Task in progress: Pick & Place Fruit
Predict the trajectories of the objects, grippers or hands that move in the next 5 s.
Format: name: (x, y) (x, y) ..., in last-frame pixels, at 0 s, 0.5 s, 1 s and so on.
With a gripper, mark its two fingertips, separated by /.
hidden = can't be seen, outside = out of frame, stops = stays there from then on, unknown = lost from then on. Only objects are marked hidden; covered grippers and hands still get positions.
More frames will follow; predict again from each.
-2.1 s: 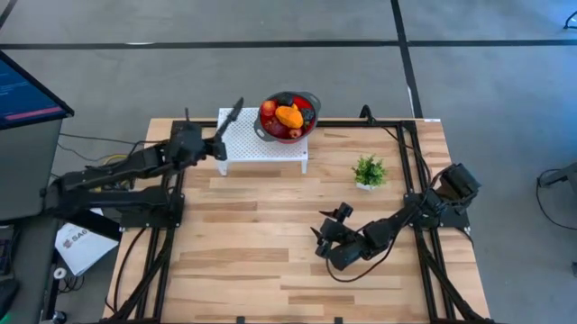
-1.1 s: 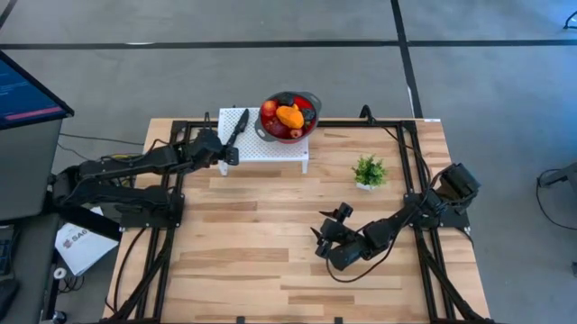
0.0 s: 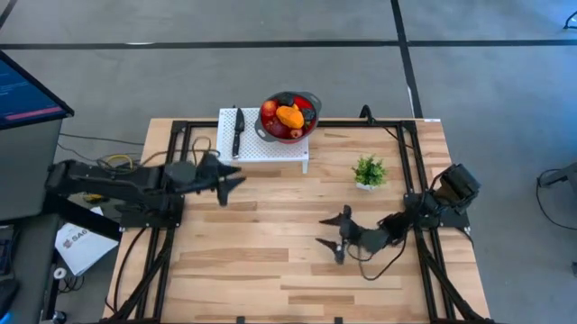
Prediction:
robot's left gripper: (241, 166)/(245, 174) (246, 181)/(248, 190) (245, 181)/(247, 189) (245, 180)/(247, 188) (245, 180)/(247, 188) (245, 180)/(247, 188) (246, 185)/(248, 193) (233, 191)/(233, 192) (226, 195)/(226, 195) (229, 203)/(229, 203) (229, 203)/(229, 203)
robot's right gripper: (315, 238)/(318, 222) (339, 214)/(337, 198) (352, 213)/(349, 197) (367, 206)/(364, 189) (370, 201)/(367, 184) (364, 202)/(362, 185) stops

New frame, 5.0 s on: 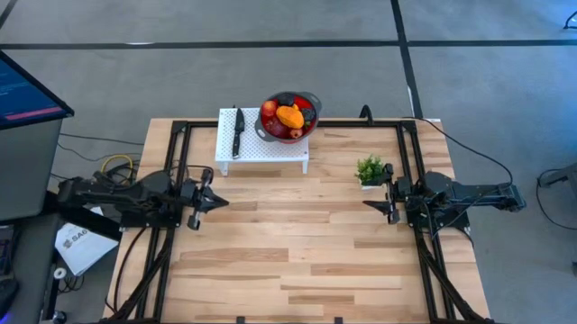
robot's left gripper: (229, 203)/(229, 203) (224, 189)/(224, 190) stops
robot's right gripper: (363, 201)/(361, 184) (363, 201)/(361, 184) (363, 201)/(361, 184) (363, 201)/(361, 184) (363, 201)/(361, 184) (363, 201)/(361, 184) (364, 204)/(361, 188) (364, 206)/(362, 192) (363, 199)/(363, 199) stops

